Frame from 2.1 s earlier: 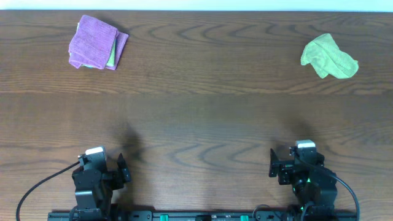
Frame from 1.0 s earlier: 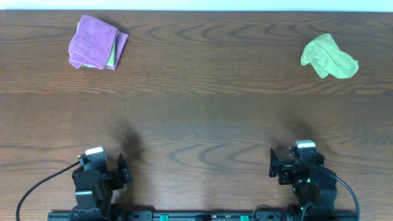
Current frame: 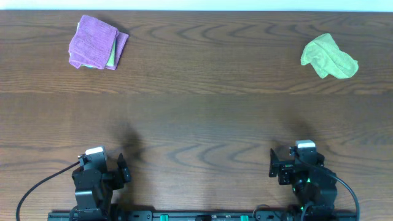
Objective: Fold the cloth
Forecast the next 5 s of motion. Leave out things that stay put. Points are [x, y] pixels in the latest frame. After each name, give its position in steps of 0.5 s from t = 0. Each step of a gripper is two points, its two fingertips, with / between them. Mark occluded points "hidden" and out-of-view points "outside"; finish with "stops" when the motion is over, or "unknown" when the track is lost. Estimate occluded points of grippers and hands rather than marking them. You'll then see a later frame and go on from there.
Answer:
green cloth: [329, 57] [329, 57] [329, 57] [329, 57] [329, 57] [329, 57] [329, 57] [328, 57] [324, 57] [273, 60] [213, 67]
robot's right gripper: [271, 151]/[303, 148] [271, 151]/[303, 148] [271, 151]/[303, 148] [284, 142]/[318, 145] [320, 78]/[358, 87] [318, 51]/[351, 60] [307, 57]/[336, 64] [299, 55]/[322, 60] [301, 53]/[312, 55] [291, 40]/[291, 40] [214, 62]/[214, 62]

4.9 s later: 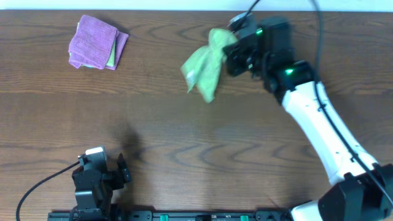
green cloth: [208, 64] [230, 81] [252, 98] [252, 98] [253, 98] [254, 98] [254, 98] [254, 98] [254, 98] [254, 99] [268, 106]
robot's left gripper: [91, 162]/[121, 156] [91, 162]/[121, 156] [91, 162]/[121, 156] [91, 162]/[121, 156] [90, 162]/[120, 156] [95, 159]/[125, 156] [109, 154]/[138, 155] [120, 150]/[147, 154] [127, 145]/[150, 145] [145, 119]/[167, 118] [164, 120]/[184, 113]
robot's right gripper: [221, 52]/[221, 52] [261, 67]/[281, 64] [269, 86]/[296, 89] [249, 123]/[267, 131] [242, 129]/[257, 138] [241, 128]/[256, 135] [240, 125]/[255, 132] [241, 124]/[254, 130] [244, 130]/[244, 130] [244, 133]/[244, 133] [274, 138]/[276, 139]

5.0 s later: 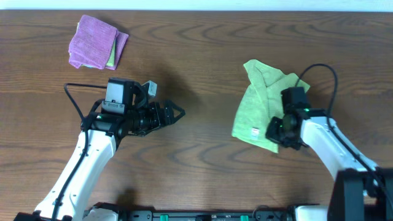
green cloth: [268, 106] [269, 106] [269, 106] [269, 106] [269, 106] [264, 105] [244, 106] [231, 112] stops
robot's left gripper: [164, 120]/[184, 113] [166, 116]/[185, 109] [166, 116]/[185, 109] [166, 116]/[185, 109] [166, 116]/[185, 109] [166, 115]/[185, 108] [166, 111]/[185, 104] [164, 110]/[184, 103] [164, 110]/[184, 103] [165, 111]/[184, 102] [167, 125]/[187, 115]
robot's right gripper: [274, 138]/[276, 139] [272, 125]/[284, 131] [265, 128]/[274, 132] [266, 130]/[271, 132] [267, 128]/[267, 128] [228, 110]/[228, 110] [190, 120]/[190, 120] [175, 132]/[184, 130] [209, 98]/[217, 100] [244, 107]/[255, 111] [250, 130]/[264, 134]

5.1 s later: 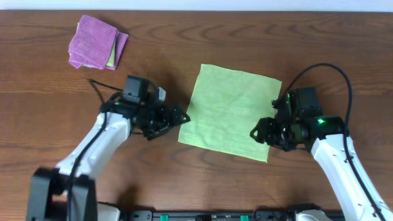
green cloth: [231, 112] [232, 113] [234, 113] [234, 113] [233, 116] [231, 119] [231, 118] [231, 118] [231, 117] [228, 112] [224, 103]
robot's left gripper: [169, 129]/[189, 119] [172, 133]/[192, 122] [189, 132]/[201, 125] [195, 134]/[196, 134] [195, 141]/[196, 141] [194, 144]/[194, 144] [193, 143]/[193, 143] [192, 142]/[193, 142] [193, 142]/[193, 142] [190, 131]/[190, 131] [188, 107]/[188, 107]
robot's right gripper: [251, 133]/[265, 138] [252, 140]/[266, 145] [252, 143]/[266, 148] [252, 143]/[266, 148] [251, 152]/[264, 159] [255, 145]/[269, 151] [262, 150]/[276, 156] [260, 155]/[273, 161] [261, 159]/[261, 160] [261, 150]/[261, 150] [263, 121]/[263, 121]

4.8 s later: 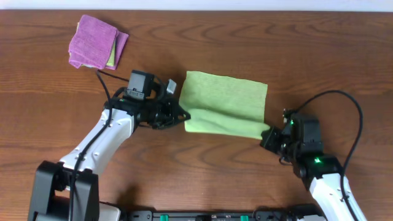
green cloth: [224, 105] [224, 100] [224, 94] [224, 90] stops
robot's left gripper: [189, 117]/[190, 117] [187, 94]/[188, 94] [188, 83]/[189, 83] [192, 73]/[192, 73] [180, 75]/[187, 69] [183, 81]/[193, 72] [185, 78]/[194, 69] [186, 76]/[194, 67] [188, 80]/[197, 70] [188, 80]/[197, 70] [187, 85]/[196, 74]
robot's right gripper: [263, 134]/[263, 134] [260, 110]/[260, 110] [260, 91]/[260, 91] [261, 90]/[261, 90] [257, 94]/[268, 98] [251, 92]/[263, 97] [248, 92]/[256, 96] [250, 86]/[255, 89] [236, 89]/[239, 91] [246, 89]/[248, 90] [246, 91]/[247, 92]

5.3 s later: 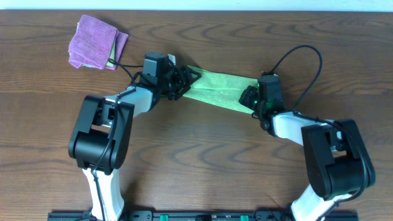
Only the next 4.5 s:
robot's left gripper: [191, 86]/[201, 76] [192, 85]/[203, 75] [196, 81]/[205, 71] [193, 69]/[198, 62] [179, 66]/[184, 57] [178, 69]/[186, 55] [164, 67]/[170, 53] stops
robot's right gripper: [245, 92]/[246, 92] [245, 93]/[245, 93] [245, 93]/[245, 93] [245, 93]/[245, 93] [241, 86]/[243, 87] [217, 66]/[224, 69] [211, 68]/[217, 71] [205, 68]/[211, 71] [203, 68]/[208, 71] [203, 68]/[208, 70]

